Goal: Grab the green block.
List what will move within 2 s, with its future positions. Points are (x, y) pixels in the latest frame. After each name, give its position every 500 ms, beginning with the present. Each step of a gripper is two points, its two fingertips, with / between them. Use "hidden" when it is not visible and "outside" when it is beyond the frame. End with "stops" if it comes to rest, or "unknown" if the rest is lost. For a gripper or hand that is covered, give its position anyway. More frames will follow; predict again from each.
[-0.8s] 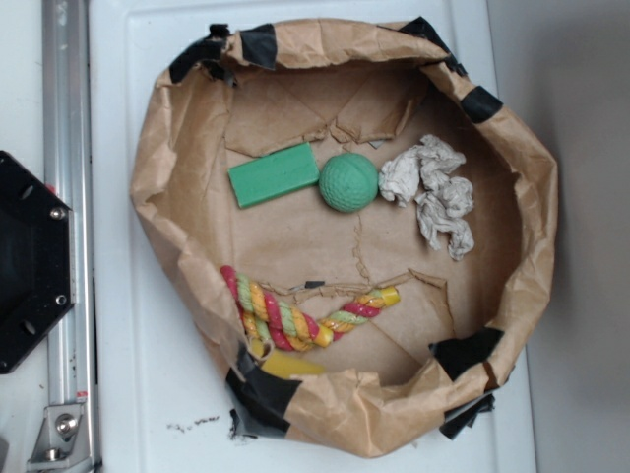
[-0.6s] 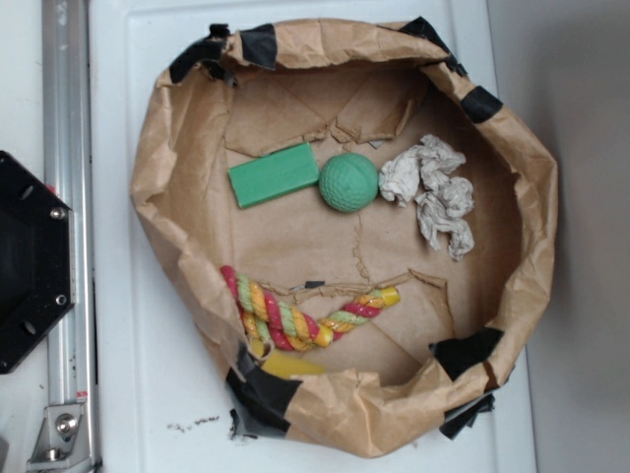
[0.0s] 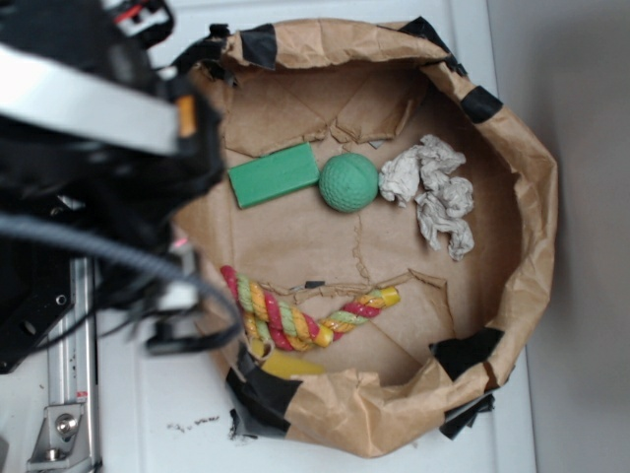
green block: (274, 175) hidden hidden (280, 164) hidden
green ball: (348, 182) (348, 183) (345, 189) (343, 194) hidden
black gripper: (153, 258)/(148, 158) (287, 220)/(268, 131) (285, 206)/(270, 135) (284, 192)/(272, 139) (294, 209)/(284, 153)

